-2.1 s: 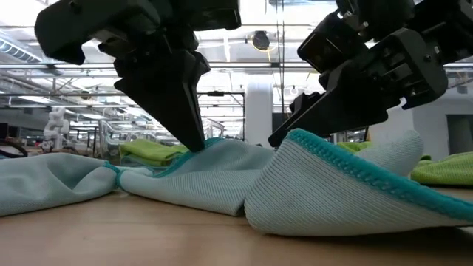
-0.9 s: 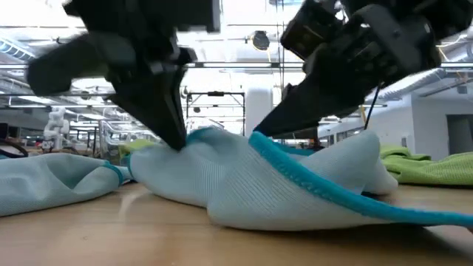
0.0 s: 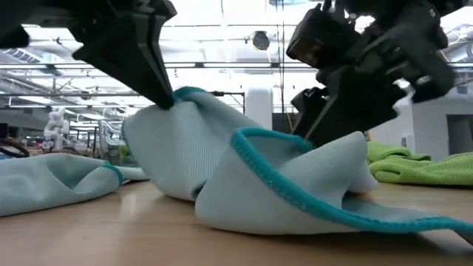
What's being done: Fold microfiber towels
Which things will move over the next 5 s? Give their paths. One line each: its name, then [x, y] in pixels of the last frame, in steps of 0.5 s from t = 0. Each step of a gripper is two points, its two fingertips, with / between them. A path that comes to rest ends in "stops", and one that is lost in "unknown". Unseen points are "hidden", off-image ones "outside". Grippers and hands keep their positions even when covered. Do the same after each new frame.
light blue microfiber towel: [259, 170] [266, 170] [236, 156] [225, 151] [227, 152] [228, 152] [228, 153] [228, 153] [233, 153] [230, 150] [265, 112]
robot's left gripper: [172, 106]/[172, 106] [185, 98]/[185, 98] [199, 65]/[199, 66] [203, 56]/[203, 56] [203, 58]/[203, 59] [203, 60]/[203, 60] [202, 62]/[202, 62] [203, 62]/[203, 63] [203, 63]/[203, 63] [203, 65]/[203, 65] outside
robot's right gripper: [301, 154]/[287, 156] [353, 127]/[327, 142] [403, 107]/[381, 120] [373, 150]/[367, 152] [379, 169]/[375, 170] [438, 174]/[412, 175] [405, 176]/[389, 177] [393, 176]/[373, 192] [411, 180]/[396, 190] [372, 145]/[371, 146] [338, 48]/[338, 49]

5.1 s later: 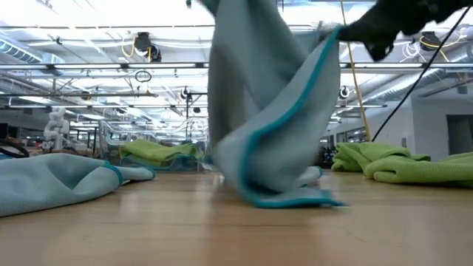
light blue microfiber towel: [273, 103] [273, 107] [288, 137] [301, 155] [304, 157] [305, 157] [305, 157] [305, 157] [302, 152] [283, 145] [256, 145]
robot's left gripper: outside outside [225, 59]/[226, 58] [212, 109]/[213, 111] [211, 120]/[204, 128] [248, 150]/[234, 180] [262, 179]/[253, 213] [242, 200]/[236, 219] [230, 204]/[229, 205] [221, 32]/[221, 33] [186, 45]/[186, 46]
robot's right gripper: [341, 34]/[340, 34] outside [359, 64]/[359, 64] [359, 64]/[359, 64] [359, 64]/[359, 64] [356, 62]/[356, 62] [353, 62]/[353, 62] [353, 61]/[352, 62] [353, 61]/[352, 62] [353, 73]/[352, 75] [361, 99]/[356, 102]

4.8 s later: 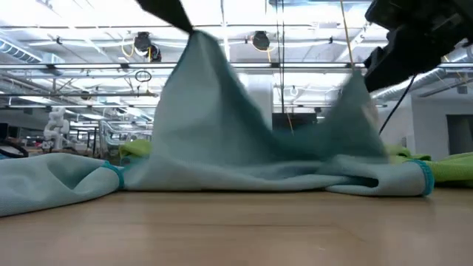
light blue microfiber towel: [259, 144] [251, 147] [243, 150] [240, 151] [240, 151] [240, 151] [240, 151] [268, 133] [294, 61] [268, 59] [200, 35]
robot's left gripper: [192, 32]/[192, 32] [186, 46]/[186, 46] [186, 53]/[186, 53] [186, 53]/[186, 53] [186, 53]/[186, 53] [186, 53]/[186, 53] [191, 51]/[191, 51] [195, 24]/[195, 24] outside outside outside
robot's right gripper: [359, 89]/[355, 92] [392, 117]/[376, 122] [427, 120]/[387, 114] [413, 135]/[378, 125] [389, 169]/[361, 154] [381, 161]/[357, 146] [365, 151]/[359, 147] [371, 57]/[371, 57] outside outside outside

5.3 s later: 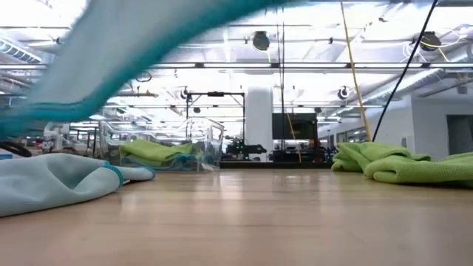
light blue microfiber towel: [155, 15] [262, 115] [258, 126] [253, 137] [250, 144] [251, 147] [252, 149] [250, 145] [252, 153] [251, 152] [249, 150]
robot's left gripper: outside [153, 10]/[153, 10] [153, 35]/[153, 35] [133, 67]/[133, 67] [138, 58]/[138, 57] [131, 82]/[131, 82] [135, 100]/[135, 100] [157, 84]/[157, 84] [133, 104]/[134, 104] [147, 100]/[147, 100] [155, 71]/[155, 71]
robot's right gripper: outside outside [327, 50]/[327, 50] [344, 86]/[344, 86] [358, 94]/[358, 94] [362, 104]/[362, 104] [363, 107]/[362, 107] [341, 86]/[341, 86] [366, 101]/[366, 101] [357, 109]/[357, 109] [320, 57]/[320, 57]

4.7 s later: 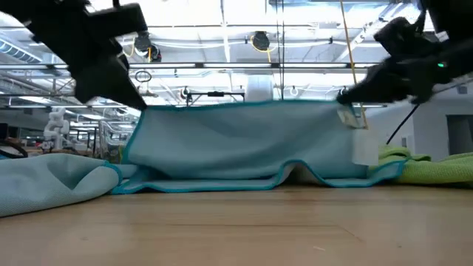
light blue microfiber towel: [250, 148] [249, 151] [248, 154] [248, 158] [249, 161] [251, 164] [252, 167] [253, 170] [253, 170] [255, 173] [256, 175]
robot's left gripper: [146, 107]/[146, 107] [151, 56]/[151, 56] [147, 92]/[147, 92] [141, 107]/[141, 107] [143, 111]/[143, 111] [137, 123]/[136, 123] [134, 131]/[134, 131] [133, 131]/[133, 131] [131, 132]/[131, 132] [132, 133]/[129, 132] [82, 160]/[75, 159]
robot's right gripper: [337, 98]/[337, 98] [323, 77]/[323, 77] [337, 109]/[337, 109] [346, 119]/[346, 120] [354, 124]/[353, 124] [364, 128]/[364, 128] [374, 127]/[373, 128] [383, 125]/[382, 125] [383, 125]/[383, 125] [395, 121]/[387, 127] [401, 127]/[387, 138]

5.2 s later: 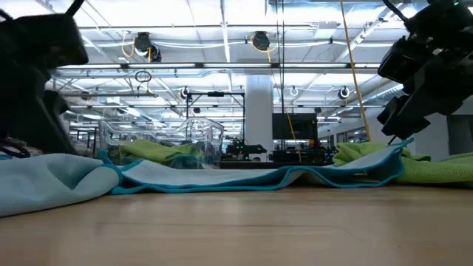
light blue microfiber towel: [257, 176] [258, 176] [258, 176] [259, 177] [259, 177] [259, 177] [257, 177] [251, 172] [241, 161] [234, 154] [227, 148]
light blue microfiber towel: [53, 182] [43, 180] [34, 178] [24, 177] stops
robot's left gripper: [71, 162]/[64, 160] outside [1, 167]/outside [72, 117]/[68, 112] [146, 116]/[140, 116] [141, 165]/[124, 188] [143, 193]/[141, 198] [142, 146]/[141, 146] [169, 113]/[169, 113] [178, 81]/[177, 80] [187, 64]/[178, 48]
robot's right gripper: [398, 118]/[386, 130] [434, 153]/[424, 162] [469, 175]/[461, 181] [420, 113]/[411, 123] [404, 123]/[392, 128] [407, 123]/[394, 128] [399, 107]/[385, 115] [349, 51]/[337, 66] [219, 91]/[220, 96] [174, 122]/[180, 117] [176, 123]/[176, 123]

